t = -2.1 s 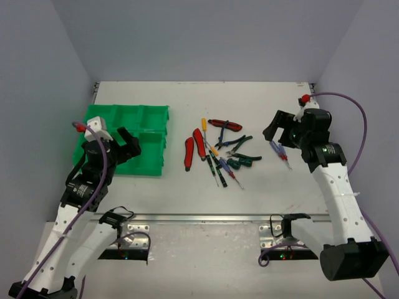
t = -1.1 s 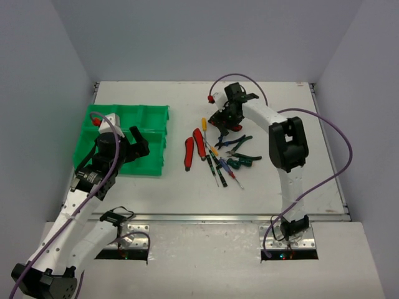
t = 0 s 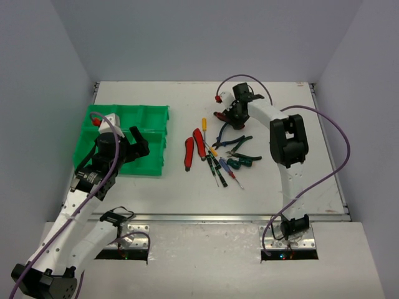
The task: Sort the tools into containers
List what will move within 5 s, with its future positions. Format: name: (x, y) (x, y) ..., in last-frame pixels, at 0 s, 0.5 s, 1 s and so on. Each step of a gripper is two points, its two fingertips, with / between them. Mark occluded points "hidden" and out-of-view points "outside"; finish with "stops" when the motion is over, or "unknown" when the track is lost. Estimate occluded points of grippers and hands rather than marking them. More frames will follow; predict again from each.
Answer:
red and black utility knife: (229, 120) (241, 83) (194, 108) (177, 116) (147, 109) hidden hidden (100, 115) (100, 116) (100, 116) hidden
robot's left gripper: (124, 147)/(146, 142) (134, 137)/(155, 134) (172, 108)/(182, 111) (175, 103)/(176, 103) (143, 91)/(145, 90) (87, 88)/(89, 87) (88, 91)/(90, 91) (87, 107)/(95, 104) (77, 98)/(96, 84) (90, 115)/(107, 99) (118, 132)/(134, 121)
robot's right gripper: (236, 126)/(240, 122) (245, 95)/(252, 92) (195, 125)/(200, 121) (182, 132)/(186, 129) (191, 127)/(208, 120) (215, 143)/(232, 137) (216, 145)/(232, 138) (206, 149)/(223, 144) (177, 150)/(198, 147) (180, 159)/(197, 157) (189, 161)/(191, 160)

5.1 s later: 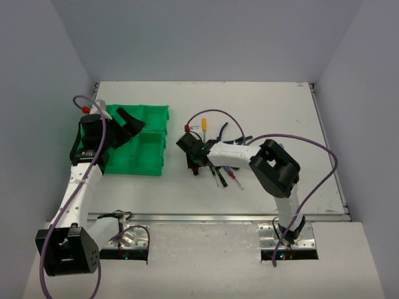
red utility knife: (193, 159) (183, 143) (148, 125) (99, 104) (97, 112) (100, 115) (103, 116) (103, 116) (103, 116) (103, 116) hidden
red utility knife: hidden (199, 144) (199, 144) (199, 144) (199, 144) (199, 144) (199, 144) (196, 145) (193, 144) (195, 142) (193, 139)
black and green precision screwdriver: (212, 169) (212, 169) (212, 169) (212, 169) (212, 169) (212, 169) (212, 170) (210, 172) (206, 173) (204, 175) (200, 177)
robot's left gripper: (129, 133)/(145, 124) (170, 132)/(183, 128) (173, 117)/(175, 117) (74, 95)/(76, 94) (86, 103)/(88, 102) (83, 105)/(99, 94) (85, 112)/(102, 96) (102, 128)/(119, 116) (108, 127)/(124, 117) (113, 126)/(129, 117) (157, 127)/(168, 122)
robot's right gripper: (192, 163)/(196, 162) (182, 150)/(187, 148) (178, 147)/(195, 140) (208, 152)/(226, 149) (208, 156)/(225, 152) (197, 144)/(217, 141) (198, 150)/(208, 148) (195, 152)/(204, 149) (188, 148)/(199, 144) (192, 145)/(197, 143) (190, 135)/(195, 133)

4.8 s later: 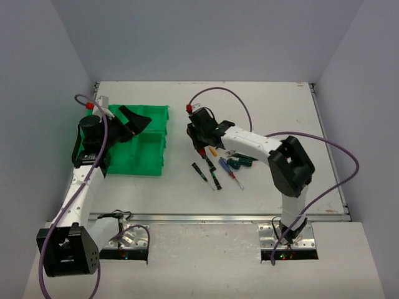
red utility knife: (198, 142) (187, 135) (185, 129) (108, 103) (99, 103) (104, 111) stops
black and green precision screwdriver: (203, 176) (198, 179) (194, 183) (192, 188) (190, 193) (189, 198) hidden hidden (199, 169) (195, 164) (187, 152)
robot's left gripper: (136, 126)/(150, 119) (173, 126)/(181, 123) (184, 122)/(185, 122) (95, 91)/(97, 89) (90, 96)/(92, 95) (88, 107)/(97, 103) (81, 105)/(100, 92) (84, 102)/(104, 90) (135, 123)/(151, 117) (185, 140)/(194, 142) (195, 136)/(196, 136)
robot's right gripper: (195, 143)/(200, 142) (185, 138)/(190, 136) (183, 138)/(192, 133) (201, 161)/(218, 153) (202, 169)/(217, 158) (199, 178)/(212, 166) (191, 214)/(199, 195) (187, 207)/(188, 204) (197, 189)/(197, 189) (194, 159)/(194, 159) (186, 154)/(191, 150)

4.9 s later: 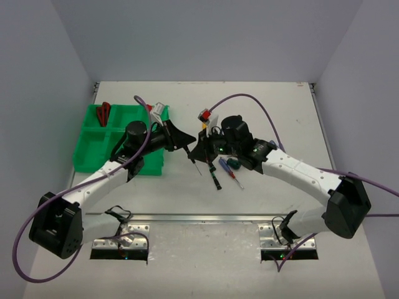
black and green precision screwdriver: (192, 159) (153, 108) (123, 108) (133, 114) hidden (125, 119) stops
black and green precision screwdriver: (214, 176) (214, 176) (214, 176) (214, 176) (211, 177) (197, 174) (190, 153) (187, 148) (154, 128) (128, 114) (124, 113)
robot's left gripper: (195, 138)/(196, 138) (142, 94)/(144, 93) (116, 99)/(118, 98) (112, 95)/(132, 85) (112, 100)/(134, 93) (131, 122)/(150, 119) (169, 134)/(177, 136) (182, 133)/(182, 133) (162, 110)/(162, 110) (113, 99)/(113, 99) (109, 108)/(124, 99)
robot's right gripper: (189, 155)/(190, 155) (198, 150)/(216, 142) (208, 165)/(225, 158) (217, 171)/(225, 167) (213, 184)/(215, 182) (201, 186)/(202, 186) (193, 160)/(194, 160) (187, 155)/(188, 155) (191, 149)/(209, 139) (209, 161)/(227, 153) (207, 163)/(226, 155)

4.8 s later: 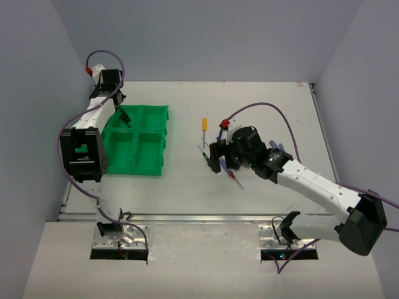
black and green precision screwdriver: (208, 159) (206, 159) (205, 159) (200, 154) (187, 136) (158, 124) (127, 117) hidden hidden (130, 118) (130, 118)
robot's left gripper: (113, 99)/(113, 99) (114, 110)/(132, 99) (116, 96)/(135, 87) (159, 139)/(171, 136) (187, 139)/(188, 139) (134, 95)/(135, 95) (116, 107)/(116, 107) (116, 117)/(134, 105) (125, 114)/(145, 110) (134, 144)/(154, 142) (147, 143)/(164, 142)
robot's right gripper: (209, 163)/(228, 154) (206, 163)/(219, 156) (207, 163)/(208, 163) (199, 161)/(200, 161) (186, 152)/(186, 152) (200, 151)/(218, 146) (211, 166)/(230, 160) (210, 164)/(229, 159) (198, 131)/(209, 130) (205, 127)/(209, 126) (205, 124)/(206, 124)

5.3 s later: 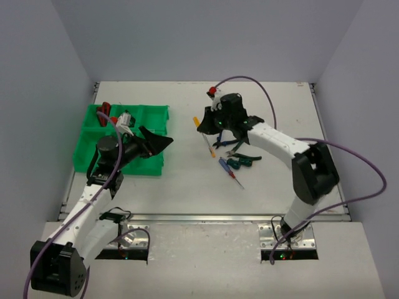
long orange screwdriver: (202, 131) (194, 143) (193, 146) (191, 147) (180, 121) (151, 109) (156, 117) stops
short orange screwdriver: (211, 148) (211, 148) (211, 148) (211, 148) (211, 148) (211, 148) (210, 148) (209, 151) (207, 153) (199, 151) (188, 143)
robot's left gripper: (161, 140)/(172, 139) (182, 138)/(187, 138) (188, 135)/(195, 136) (191, 133)/(192, 133) (165, 98)/(166, 98) (143, 93)/(145, 93) (144, 107)/(163, 100) (139, 91)/(161, 87) (145, 119)/(166, 117) (177, 138)/(190, 137) (195, 134)/(195, 134)
robot's right gripper: (199, 129)/(200, 129) (189, 143)/(189, 142) (188, 142)/(188, 142) (188, 145)/(188, 144) (198, 146)/(212, 138) (214, 153)/(231, 147) (203, 149)/(218, 146) (209, 153)/(215, 151) (211, 153)/(211, 153) (198, 155)/(198, 155) (191, 151)/(191, 151)

